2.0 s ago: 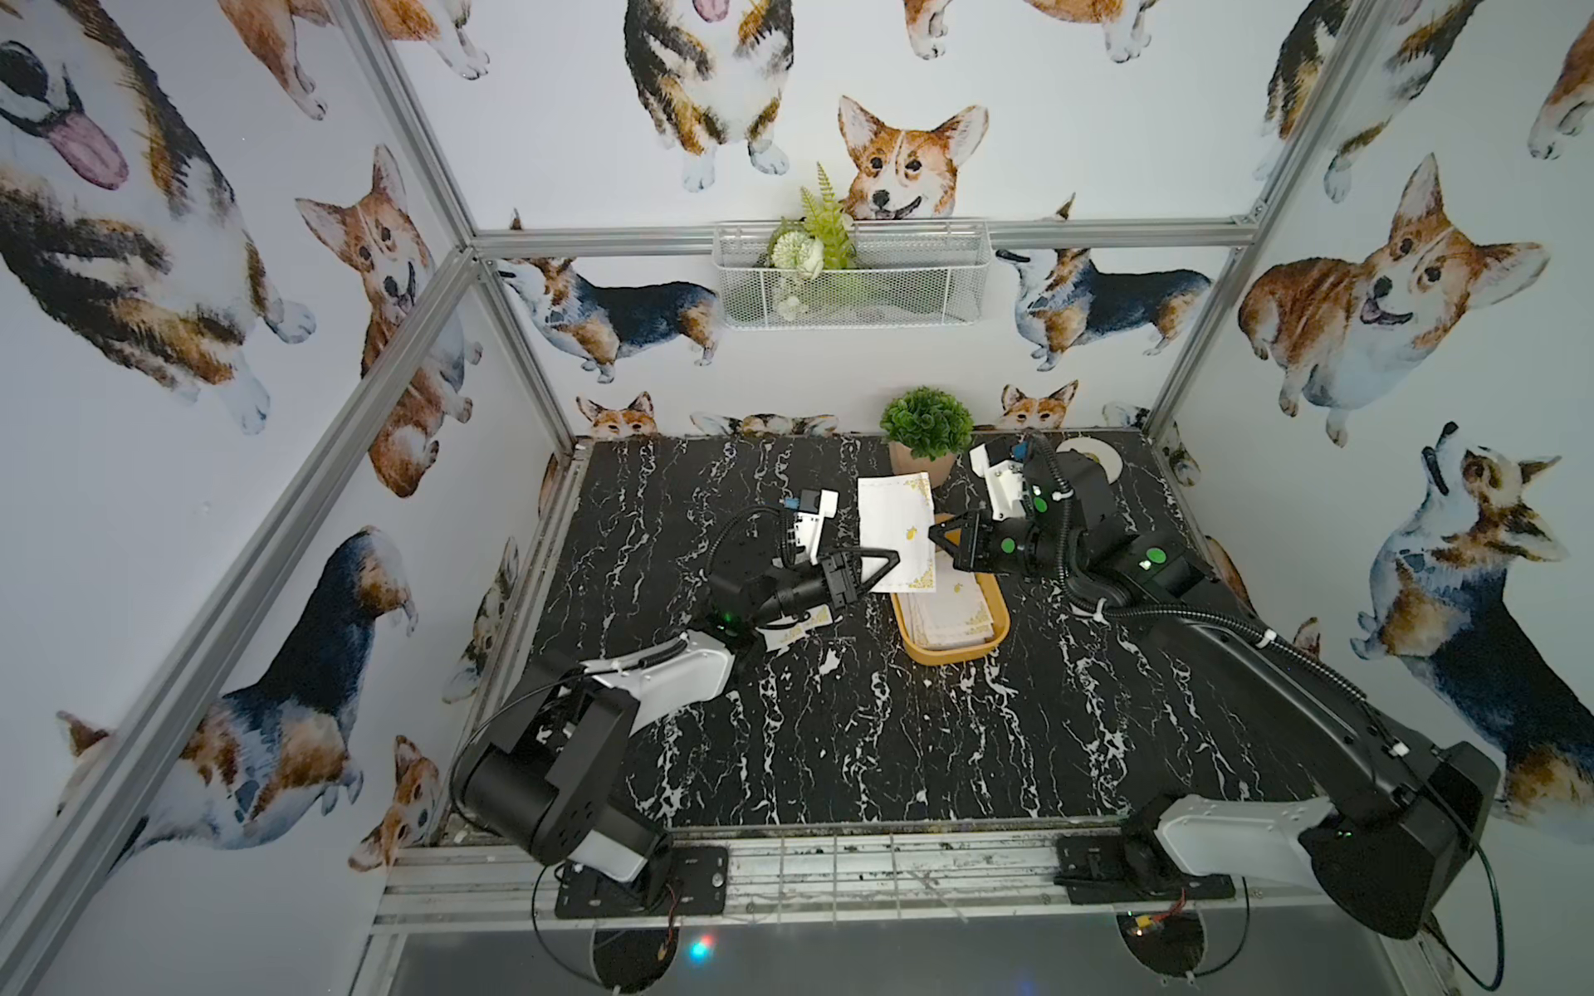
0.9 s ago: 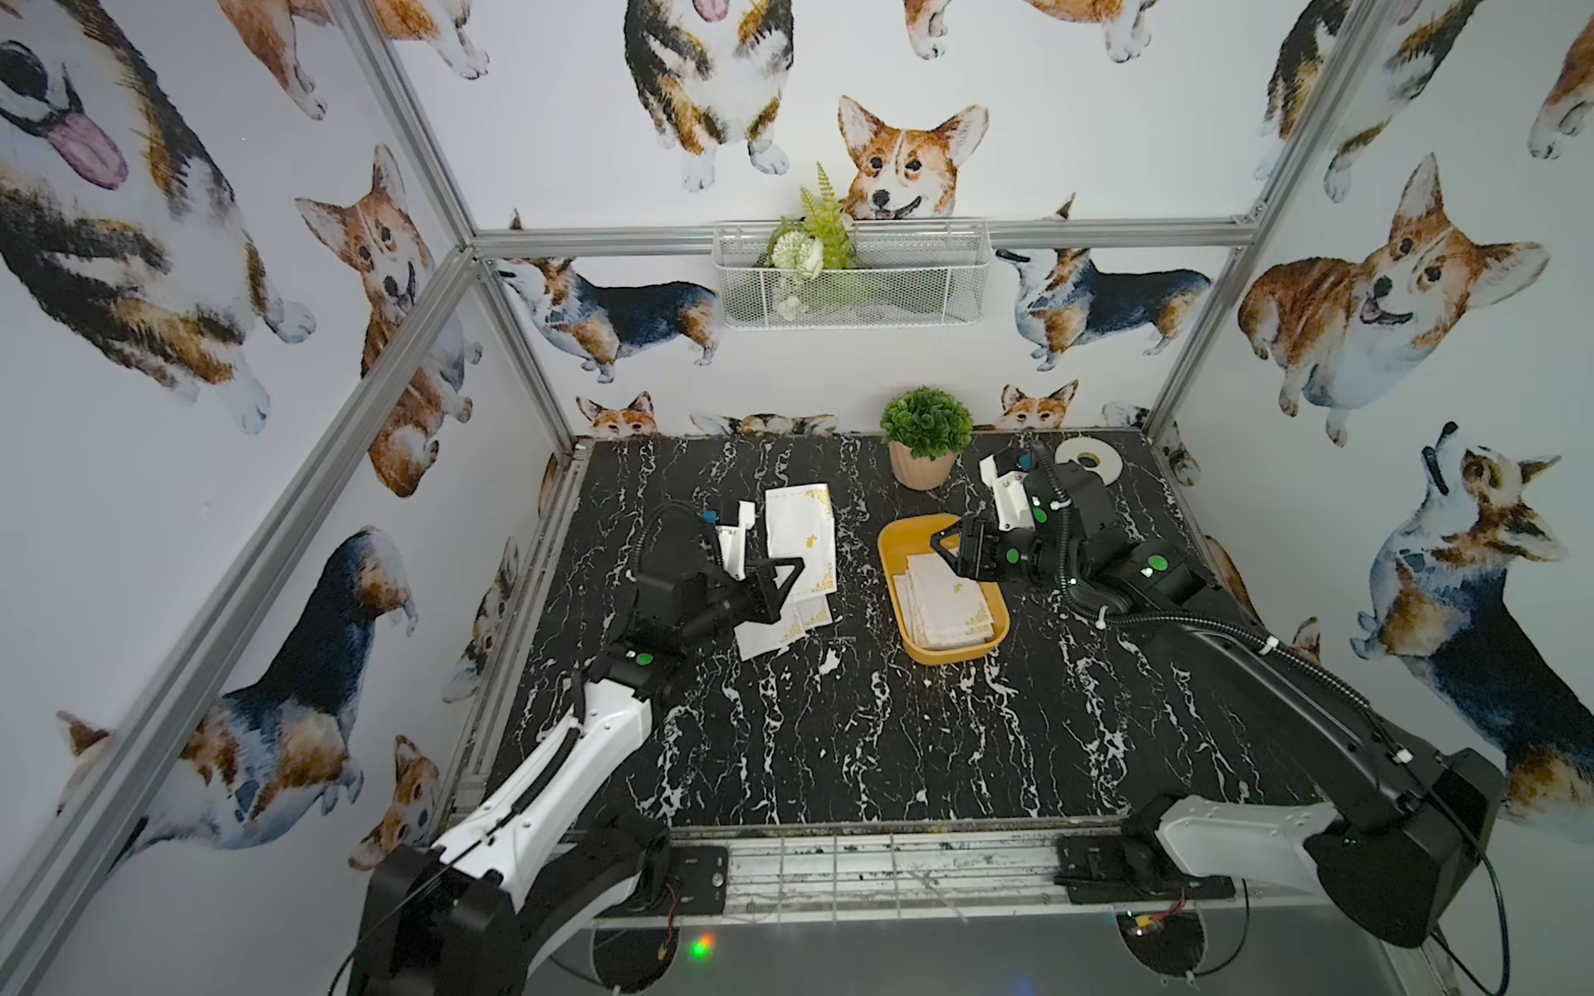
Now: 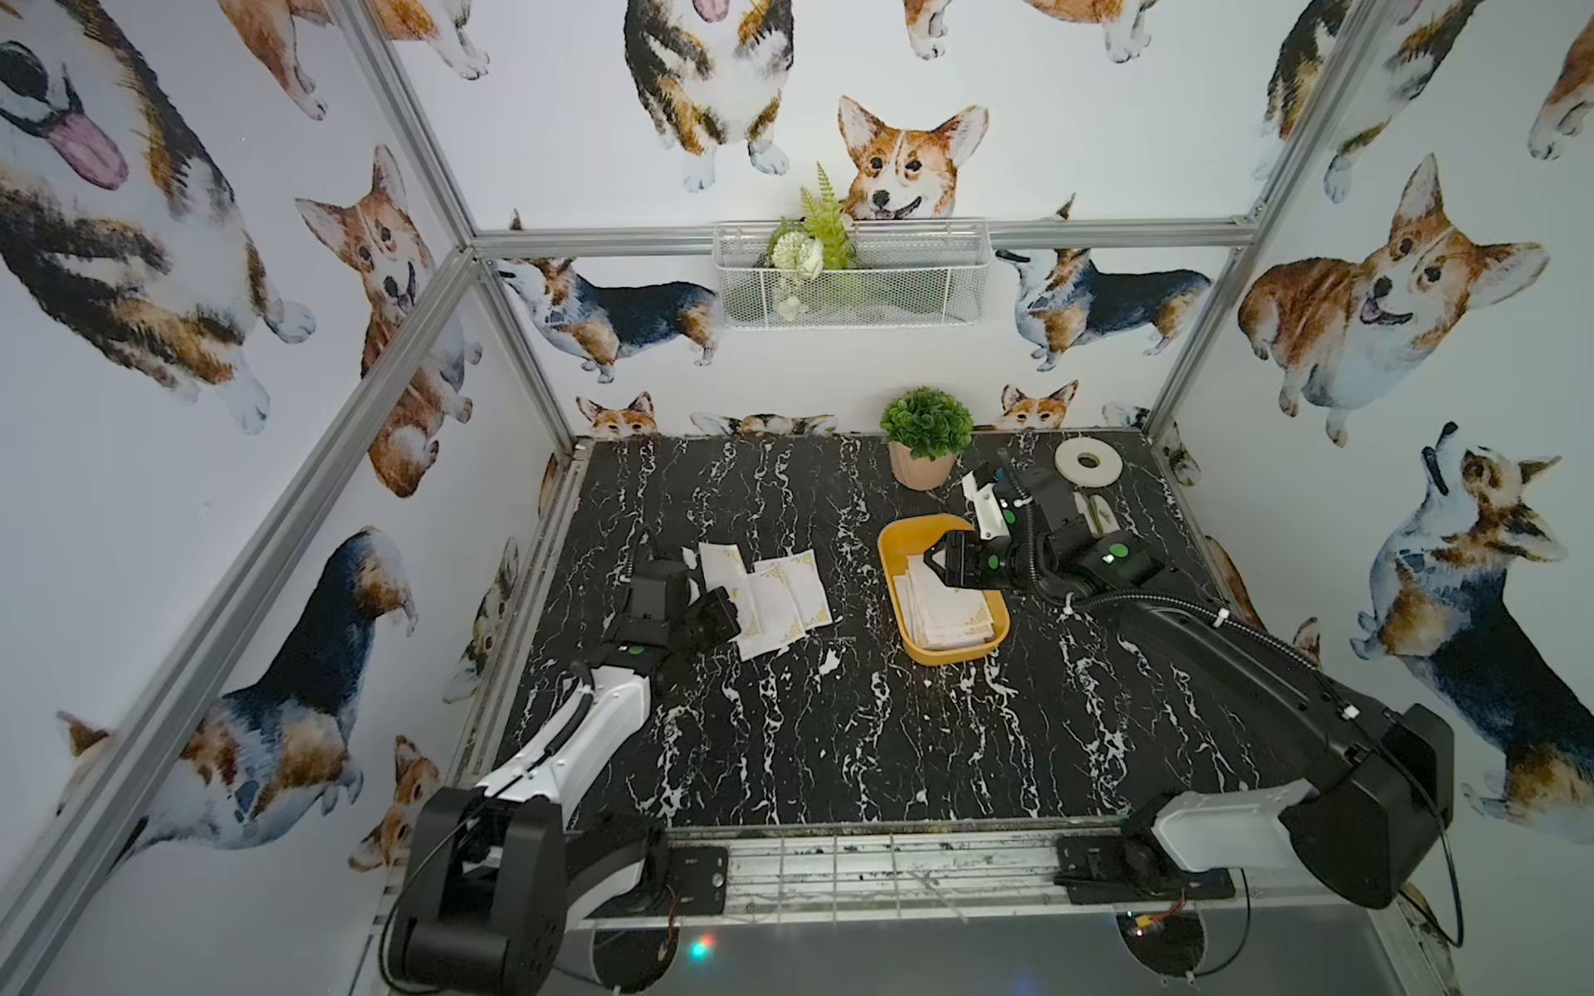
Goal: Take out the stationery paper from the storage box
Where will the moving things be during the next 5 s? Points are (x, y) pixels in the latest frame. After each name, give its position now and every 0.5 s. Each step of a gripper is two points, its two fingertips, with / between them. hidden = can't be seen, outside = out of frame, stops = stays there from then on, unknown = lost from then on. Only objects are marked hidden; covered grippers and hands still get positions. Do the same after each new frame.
robot's left gripper: (731, 608)/(731, 608) (719, 629)/(727, 625) (664, 643)/(710, 617) stops
robot's right gripper: (924, 554)/(955, 556) (931, 600)/(965, 599) (939, 604)/(979, 595) (920, 596)/(972, 582) (912, 595)/(967, 584) (920, 593)/(942, 590) (930, 588)/(930, 588) (928, 569)/(962, 563) (931, 578)/(979, 568) (928, 584)/(975, 581) (945, 580)/(966, 579)

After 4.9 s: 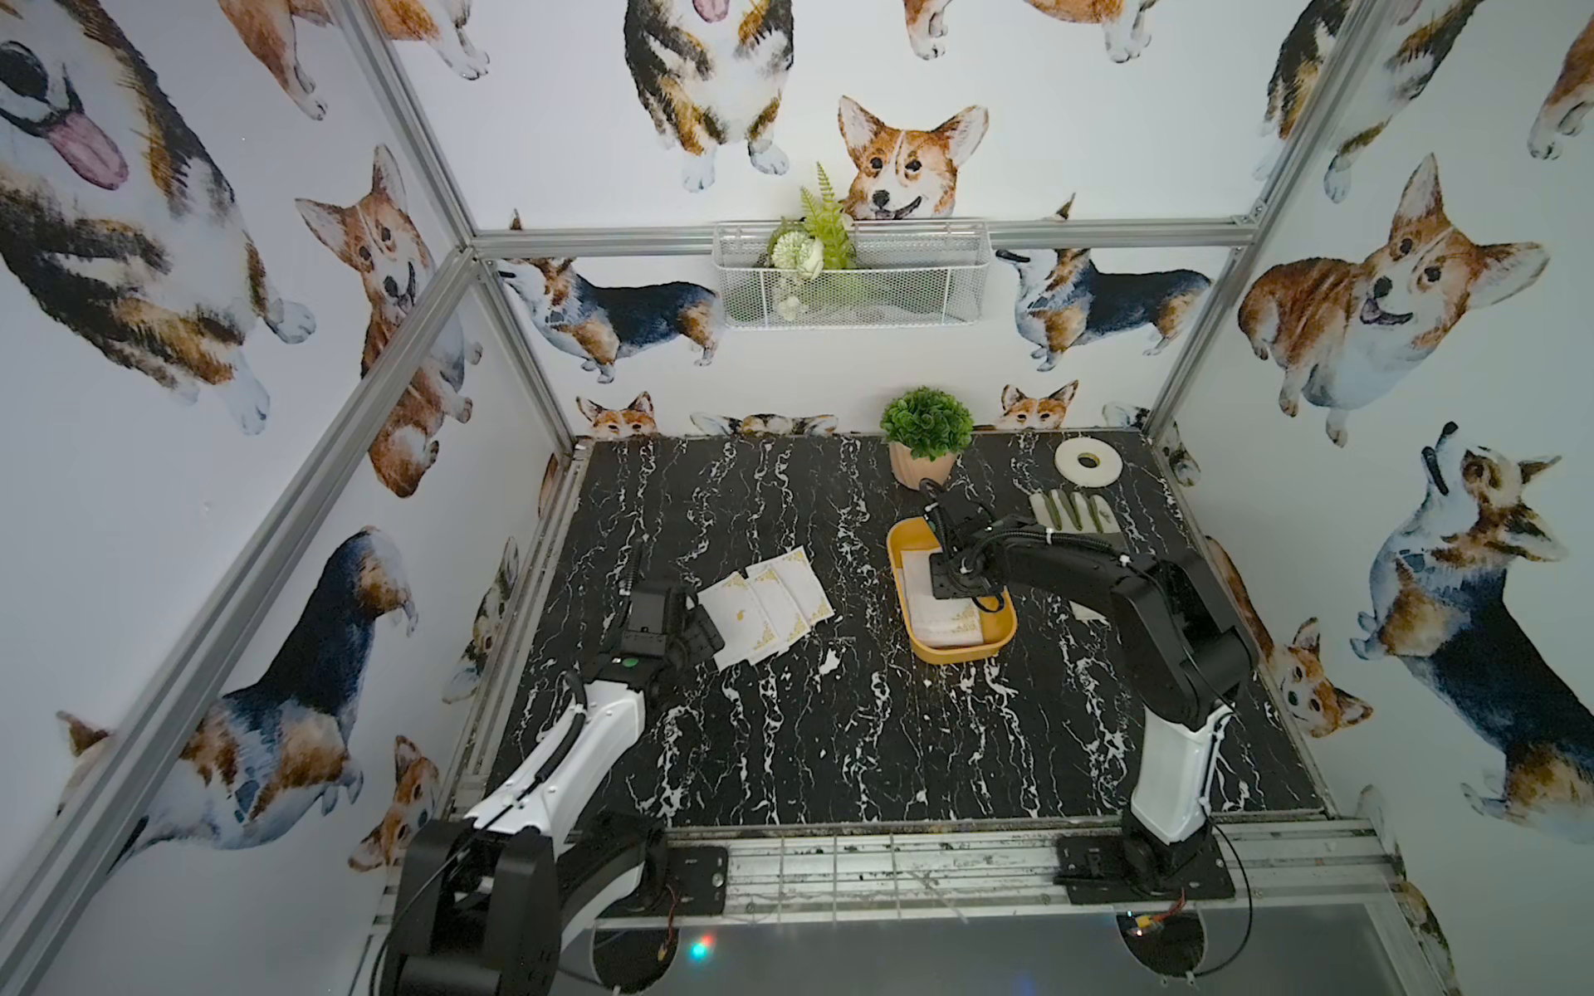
white gold-trimmed stationery sheet: (941, 595) (939, 598) (939, 587) (940, 579) (944, 575) (946, 571) (945, 563) (922, 555) (910, 547) stops
robot's left gripper: (656, 651)/(702, 624) (657, 652)/(703, 625) (667, 636)/(713, 610) (735, 604)/(774, 587) (860, 586)/(893, 576) (921, 584)/(949, 576) (938, 578)/(939, 577) (894, 584)/(894, 584) (895, 566)/(896, 566) stops
robot's right gripper: (942, 581)/(969, 580) (956, 580)/(957, 580) (957, 557)/(958, 557) (965, 564)/(966, 564) (969, 564)/(970, 564) (971, 559)/(972, 559) (969, 556)/(978, 557) (989, 538)/(1027, 549) (962, 521)/(960, 526) (928, 538)/(923, 538) (925, 539)/(924, 539)

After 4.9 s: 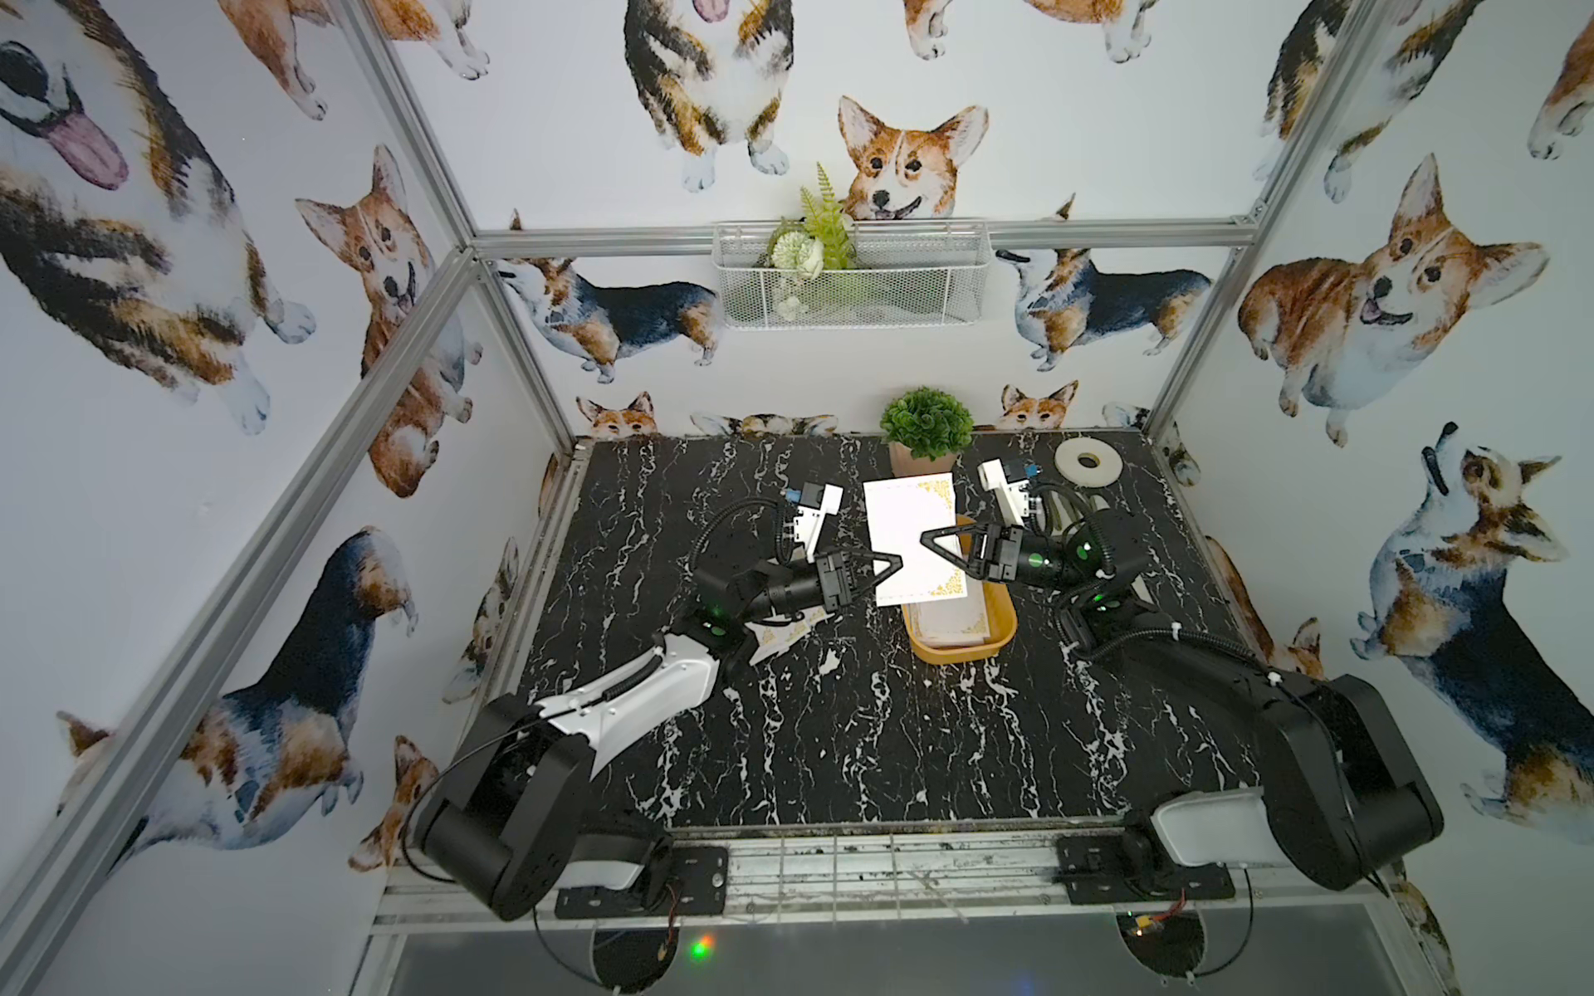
white gold-trimmed stationery sheet: (914, 538) (912, 540) (881, 537) (785, 563) (707, 605) (717, 632) stops
robot's left gripper: (897, 562)/(897, 563) (893, 562)/(893, 563) (881, 563)/(881, 563) (777, 574)/(777, 573) (717, 616)/(718, 615) (650, 646)/(696, 615) (634, 658)/(682, 626) stops
robot's right gripper: (924, 539)/(924, 539) (929, 543)/(927, 542) (928, 544)/(927, 543) (925, 549)/(932, 552) (926, 572)/(958, 579) (927, 585)/(971, 586) (942, 593)/(996, 590) (937, 602)/(990, 601) (946, 600)/(977, 601) (963, 591)/(964, 591) (963, 580)/(969, 580)

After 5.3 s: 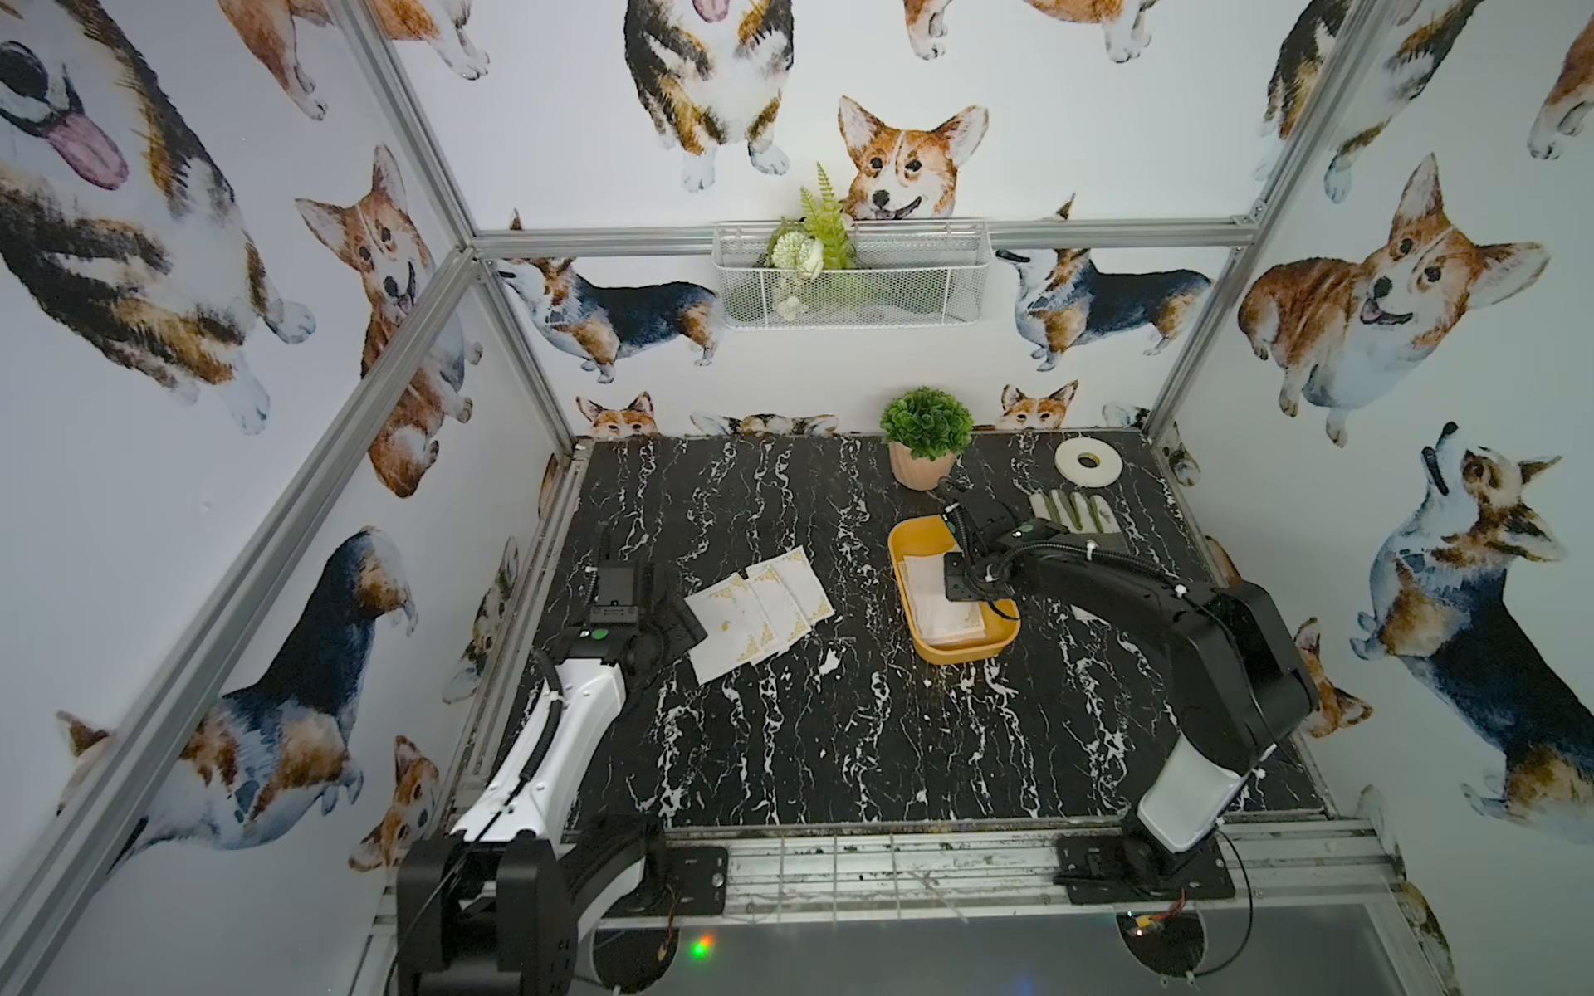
white gold-trimmed stationery sheet: (947, 598) (947, 562) (929, 534) (890, 521) (856, 538) (850, 545) (847, 544) (762, 573) (703, 619) (692, 643) (684, 663)
robot's left gripper: (642, 658)/(689, 625) (653, 644)/(698, 611) (721, 595)/(748, 571) (777, 560)/(783, 546) (823, 556)/(830, 544) (836, 549)/(836, 548) (834, 549)/(834, 549) (749, 562)/(749, 562) (686, 620)/(686, 620) (671, 649)/(671, 649) (647, 668)/(677, 641)
robot's right gripper: (965, 581)/(967, 581) (965, 556)/(967, 556) (950, 530)/(951, 530) (913, 521)/(913, 521) (881, 535)/(881, 535) (872, 542)/(873, 542) (879, 540)/(895, 542) (892, 540)/(917, 543) (908, 557)/(941, 559) (924, 582)/(962, 583) (938, 590)/(976, 587)

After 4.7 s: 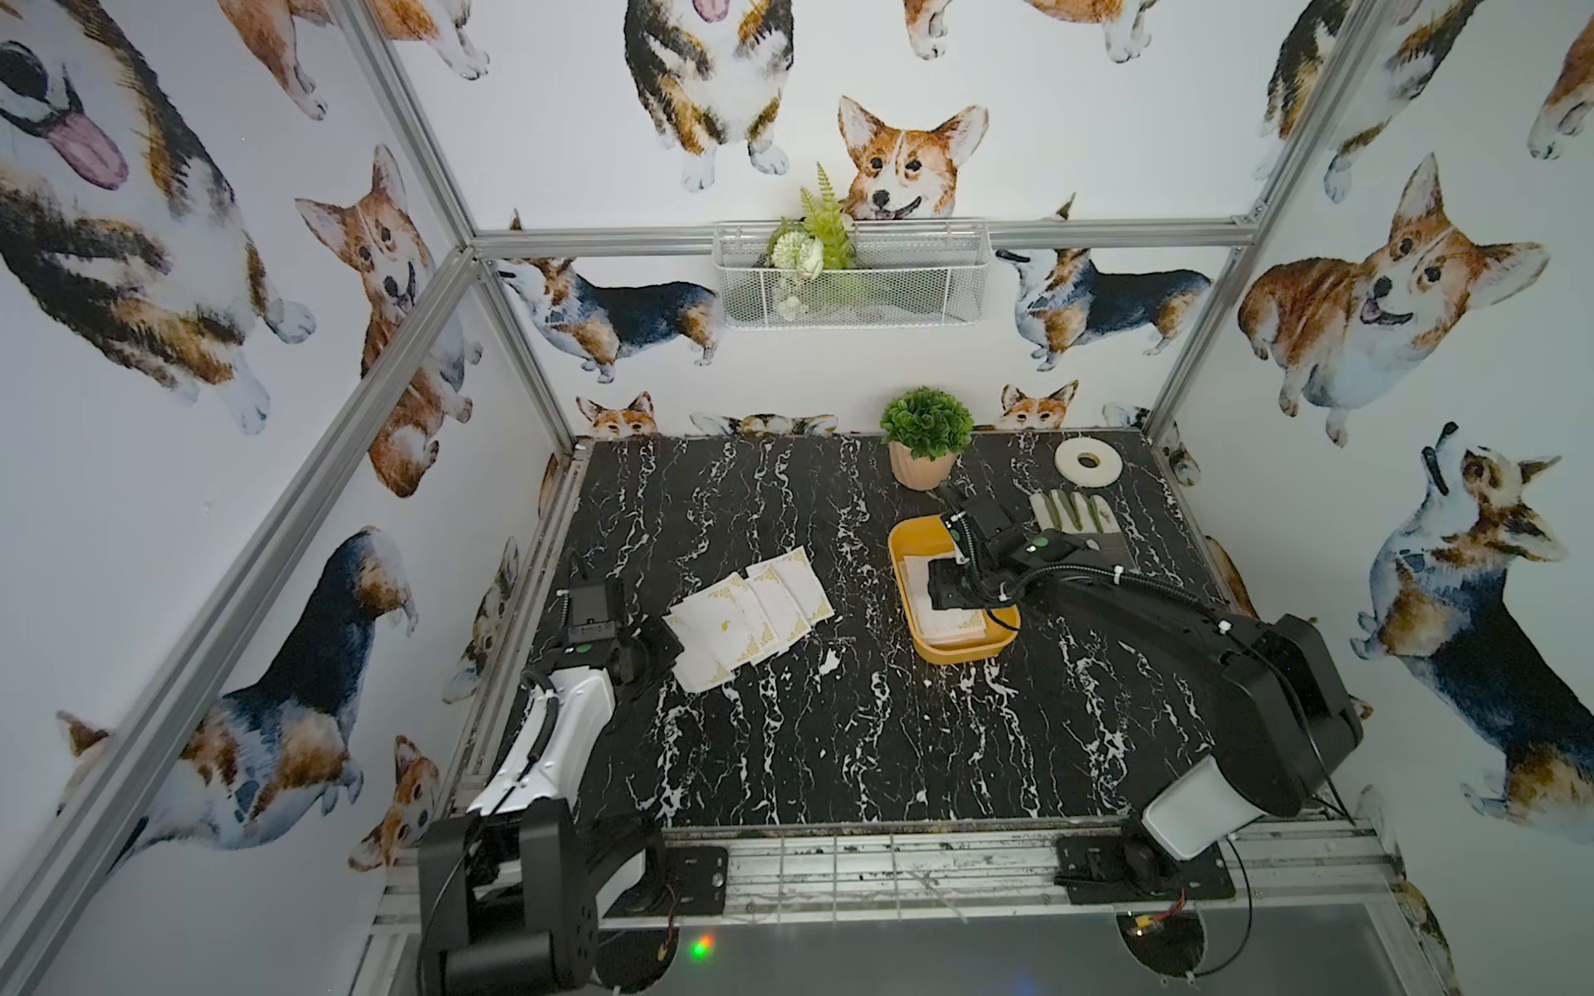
white gold-trimmed stationery sheet: (944, 598) (944, 598) (944, 598) (943, 592) (941, 566) (933, 550) (911, 549) (889, 553) (887, 555) (882, 573) (892, 568)
robot's left gripper: (671, 652)/(671, 651) (630, 674)/(669, 639) (623, 681)/(663, 646) (624, 682)/(664, 647) (628, 669)/(669, 632) (722, 601)/(754, 578) (802, 589)/(840, 580) (858, 576)/(890, 573) (883, 566)/(883, 566) (877, 585)/(877, 586) (889, 582)/(889, 582)
robot's right gripper: (929, 586)/(968, 585) (942, 596)/(981, 592) (956, 612)/(987, 610) (967, 599)/(969, 599) (973, 577)/(974, 577) (969, 561)/(970, 561) (942, 560)/(943, 560) (921, 568)/(922, 568) (916, 569)/(918, 569) (915, 569)/(942, 573) (902, 556)/(902, 556)

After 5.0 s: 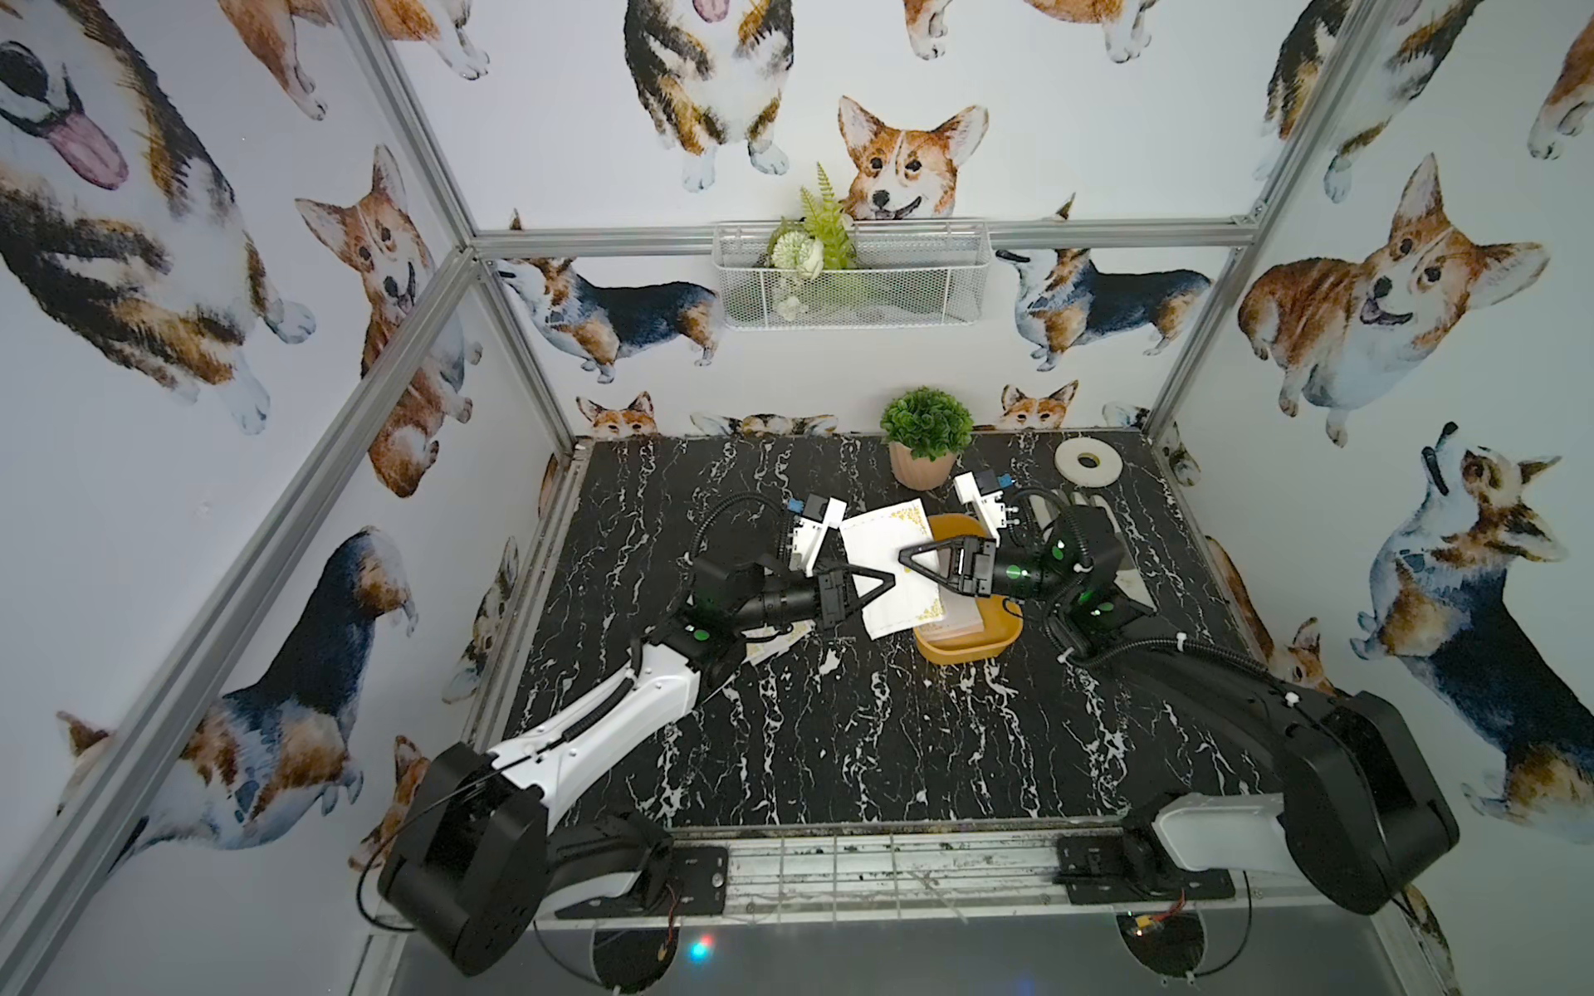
white gold-trimmed stationery sheet: (892, 568) (882, 570) (869, 568) (824, 561) (778, 554) (730, 550) (723, 586) stops
robot's left gripper: (889, 582)/(889, 582) (876, 583)/(876, 583) (864, 581)/(864, 581) (852, 576)/(852, 576) (769, 572)/(769, 572) (743, 554)/(743, 553) (708, 578)/(739, 552) (673, 574)/(712, 547) stops
robot's right gripper: (902, 556)/(902, 556) (911, 565)/(911, 564) (905, 586)/(907, 584) (901, 593)/(902, 593) (897, 596)/(910, 596) (926, 598)/(963, 600) (939, 586)/(978, 582) (920, 575)/(957, 567) (929, 578)/(965, 567) (930, 580)/(968, 568) (933, 584)/(951, 580)

